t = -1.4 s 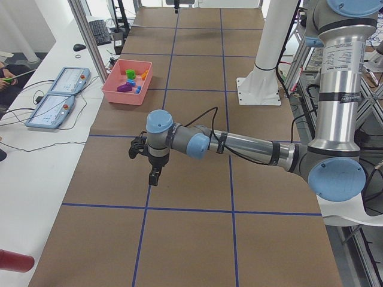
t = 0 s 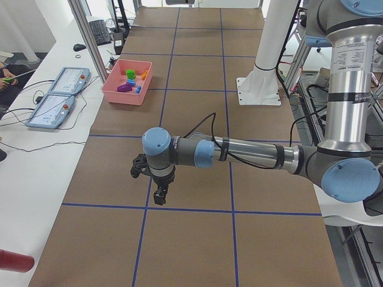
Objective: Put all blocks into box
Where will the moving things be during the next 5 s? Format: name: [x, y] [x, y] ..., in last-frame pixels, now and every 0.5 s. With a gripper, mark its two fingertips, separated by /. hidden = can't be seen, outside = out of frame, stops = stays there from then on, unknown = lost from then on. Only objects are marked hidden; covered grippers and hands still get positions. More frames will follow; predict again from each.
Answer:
robot's left gripper: [164, 203]/[172, 183] [164, 207]/[171, 187] [160, 210]/[168, 189] [162, 211]/[169, 190] [163, 212]/[170, 190] [162, 210]/[169, 189] [164, 211]/[167, 189] stops

